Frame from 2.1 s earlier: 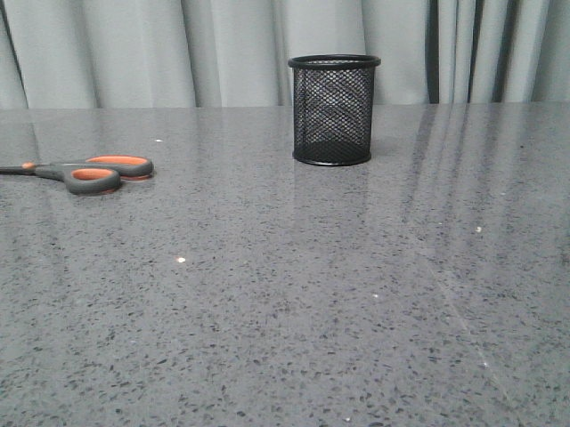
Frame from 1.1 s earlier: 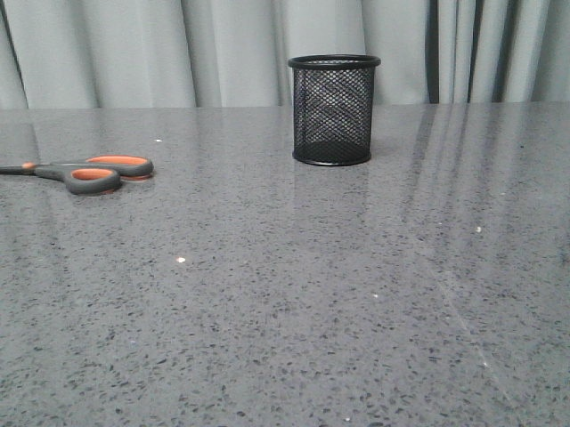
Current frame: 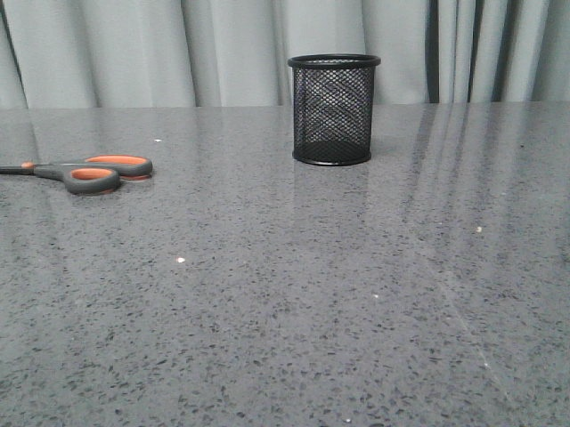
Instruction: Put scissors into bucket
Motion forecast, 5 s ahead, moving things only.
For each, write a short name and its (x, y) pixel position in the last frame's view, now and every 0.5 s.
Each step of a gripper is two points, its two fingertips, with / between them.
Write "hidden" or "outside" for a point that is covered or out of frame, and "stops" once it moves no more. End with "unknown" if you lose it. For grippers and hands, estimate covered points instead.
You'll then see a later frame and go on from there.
robot's left gripper: outside outside outside outside outside (23, 108)/(7, 123) (31, 124)/(9, 140) (50, 150)/(28, 167) (54, 156)/(31, 173) (60, 158)/(39, 174) (59, 166)/(39, 182)

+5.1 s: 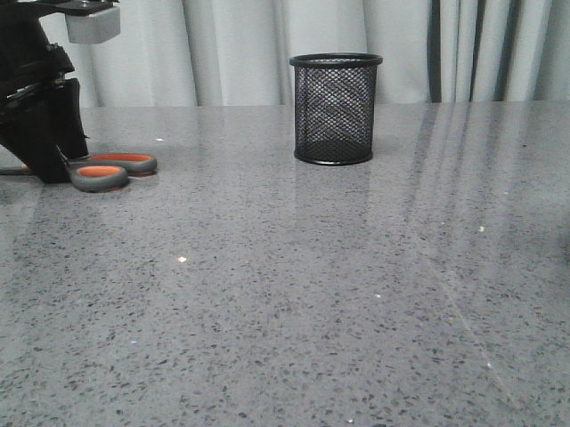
robot's left gripper: (59, 166)/(40, 182) (56, 170)/(44, 180) (56, 171)/(46, 178) (54, 165)/(44, 173) (33, 97)/(23, 105) outside outside outside outside outside outside

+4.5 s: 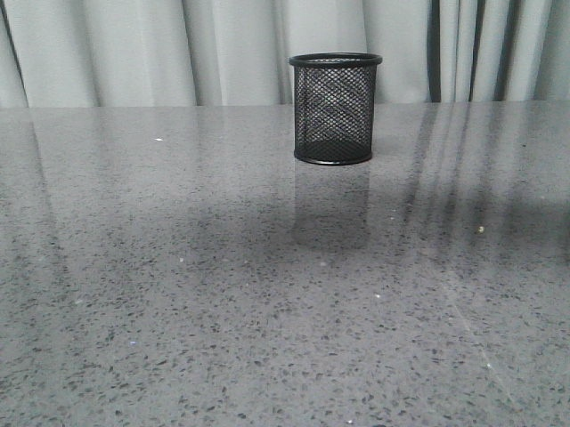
grey and orange scissors: hidden hidden (361, 12) (359, 30) (359, 48) (361, 62) stops

